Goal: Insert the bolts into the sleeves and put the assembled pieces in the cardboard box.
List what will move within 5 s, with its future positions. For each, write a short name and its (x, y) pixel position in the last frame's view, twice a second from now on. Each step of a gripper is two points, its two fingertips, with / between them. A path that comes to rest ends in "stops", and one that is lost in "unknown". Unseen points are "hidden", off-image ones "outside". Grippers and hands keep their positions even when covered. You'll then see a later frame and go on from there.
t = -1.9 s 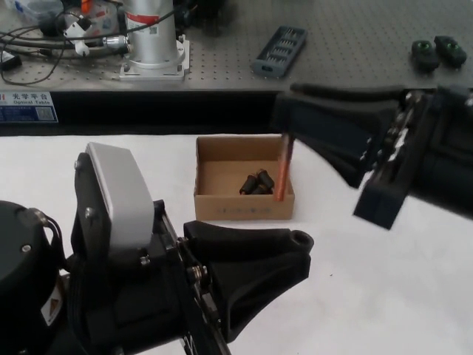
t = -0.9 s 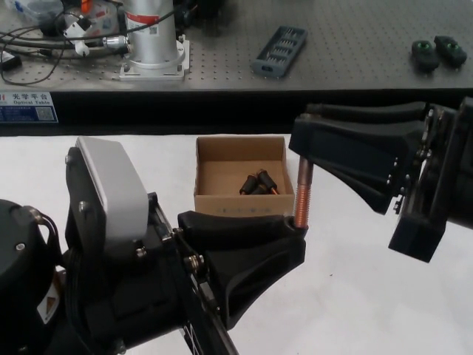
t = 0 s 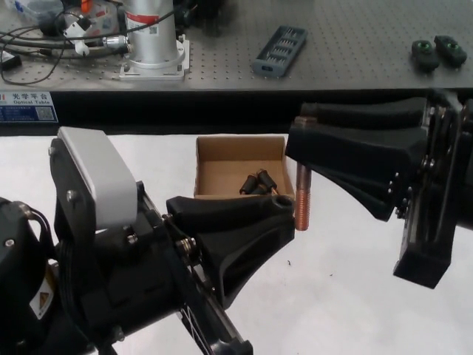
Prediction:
copper-colored bolt: (304, 172) (297, 155) (292, 143) (294, 147) (295, 146) (295, 142) (291, 138) (290, 138) (269, 183) (252, 136) (249, 107)
black sleeve: (282, 214) (285, 215) (287, 216) (285, 214) (285, 212) (285, 209) (285, 203) (285, 192) (271, 165) (253, 126) (250, 100)
robot's left gripper: (274, 178)/(277, 198) (276, 183)/(278, 203) (275, 174)/(278, 194) (270, 169)/(274, 189) (270, 170)/(274, 190) (270, 168)/(273, 188) (268, 159)/(273, 179) (265, 142)/(271, 163) (251, 118)/(259, 140) (239, 97)/(241, 119) (244, 75)/(243, 93)
robot's right gripper: (303, 125)/(308, 115) (315, 80)/(322, 68) (286, 104)/(293, 93) (291, 105)/(297, 94) (290, 113)/(295, 101) (291, 107)/(297, 95) (284, 102)/(291, 91) (287, 101)/(294, 89) (278, 139)/(293, 108) (420, 128)/(424, 125) (462, 177)/(464, 174)

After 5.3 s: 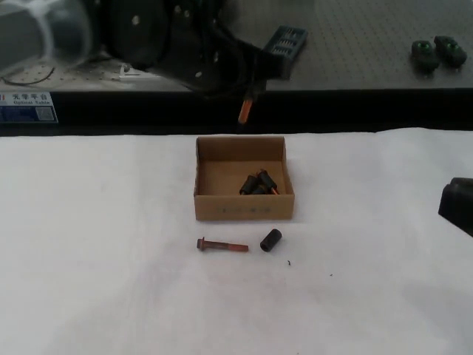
copper-colored bolt: (252, 96) (249, 134) (244, 157) (240, 180) (239, 185) (240, 184) (240, 184) (240, 184) (240, 184) hidden hidden
black sleeve: (254, 90) (251, 129) (247, 153) (242, 177) (242, 182) (242, 181) (242, 181) (242, 181) hidden hidden hidden
robot's left gripper: (257, 45)/(256, 61) (258, 91)/(257, 103) (250, 146)/(249, 156) (251, 149)/(248, 162) (252, 114)/(251, 124) (224, 74)/(224, 79) (178, 105)/(177, 110) (132, 187)/(131, 193) (64, 234)/(64, 240) (39, 260)/(38, 267) (38, 261)/(38, 267)
robot's right gripper: (457, 198)/(459, 195) (455, 209)/(458, 206) (453, 252)/(456, 249) (453, 253)/(456, 250) (465, 223)/(468, 220) (380, 181)/(382, 179) (326, 131)/(339, 127) (269, 156)/(282, 145) (219, 217)/(227, 201) (209, 248)/(215, 232) (211, 251)/(213, 247)

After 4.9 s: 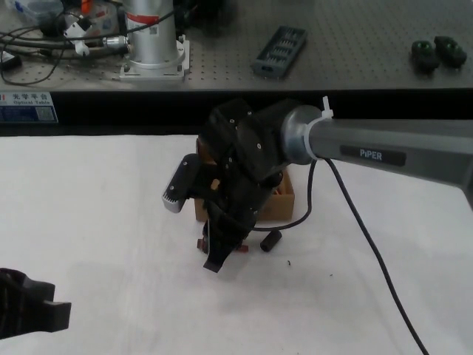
copper-colored bolt: (222, 246) (222, 243) (259, 177) (395, 231) hidden hidden hidden hidden hidden hidden hidden
robot's left gripper: (38, 261)/(38, 267) (55, 265)/(54, 272) (122, 190)/(119, 196) (220, 193)/(217, 197) (273, 167)/(261, 183) (281, 183)/(269, 200) (286, 203)/(273, 220) (297, 219)/(285, 234) (287, 224)/(280, 232) (297, 147)/(291, 159) (271, 165)/(266, 180)
robot's right gripper: (211, 252)/(215, 244) (211, 236)/(213, 233) (239, 175)/(242, 173) (386, 231)/(389, 228) outside outside outside outside outside outside outside

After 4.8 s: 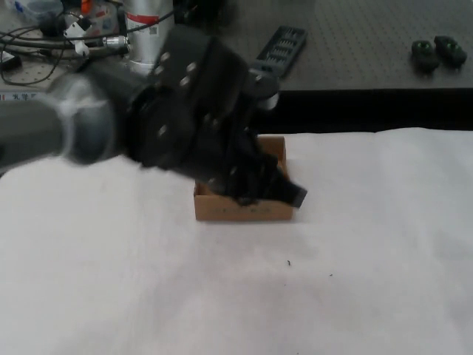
copper-colored bolt: hidden hidden (310, 154) (265, 186) (248, 202) (232, 218) (229, 221) (235, 213) (241, 206) (247, 194) (253, 177)
black sleeve: hidden hidden (235, 287) (236, 293) (237, 292) (239, 291) (238, 278) (235, 258) (232, 237) (238, 212) (249, 184)
robot's left gripper: (284, 153)/(279, 166) (246, 168)/(244, 187) (229, 263)/(230, 282) (229, 259)/(230, 279) (232, 256)/(234, 275) (233, 265)/(234, 283) (230, 248)/(233, 266) (223, 230)/(226, 247) (218, 221)/(221, 238) (208, 191)/(214, 209) (196, 162)/(205, 181)
robot's right gripper: outside (386, 117)/(389, 116) (290, 140)/(292, 137) (254, 179)/(256, 175) (247, 172)/(248, 167) (217, 216)/(218, 210) (222, 197)/(224, 191) (222, 205)/(224, 199) (220, 208)/(222, 202) (213, 237)/(226, 208) (227, 224)/(242, 193)

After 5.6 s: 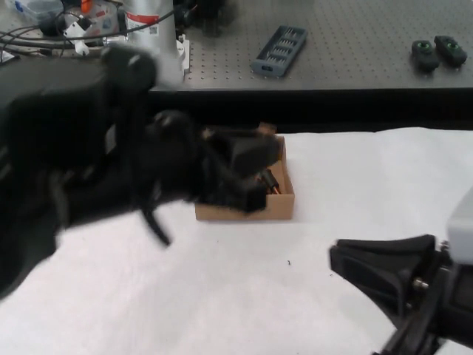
copper-colored bolt: (260, 158) (252, 125) (246, 124) (238, 157) (229, 179) stops
black sleeve: (262, 149) (254, 118) (248, 119) (240, 152) (231, 175) stops
robot's left gripper: (260, 104)/(260, 124) (265, 68)/(264, 83) (258, 80)/(255, 93) (250, 117)/(247, 128) (242, 150)/(239, 160) (236, 146)/(233, 158) (237, 139)/(235, 150) (235, 37)/(234, 39) (187, 75)/(186, 77) (82, 194)/(82, 196) (69, 268)/(70, 270)
robot's right gripper: (331, 248)/(334, 245) (402, 286)/(404, 283) (403, 289)/(406, 286) (409, 286)/(412, 283) (445, 311)/(448, 308) (446, 314)/(448, 311) outside outside outside outside outside

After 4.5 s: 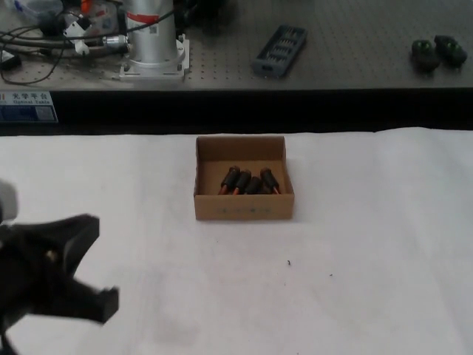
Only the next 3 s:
robot's left gripper: (82, 194)/(82, 196) (69, 268)/(70, 270) (3, 298)/(3, 300) outside outside outside outside

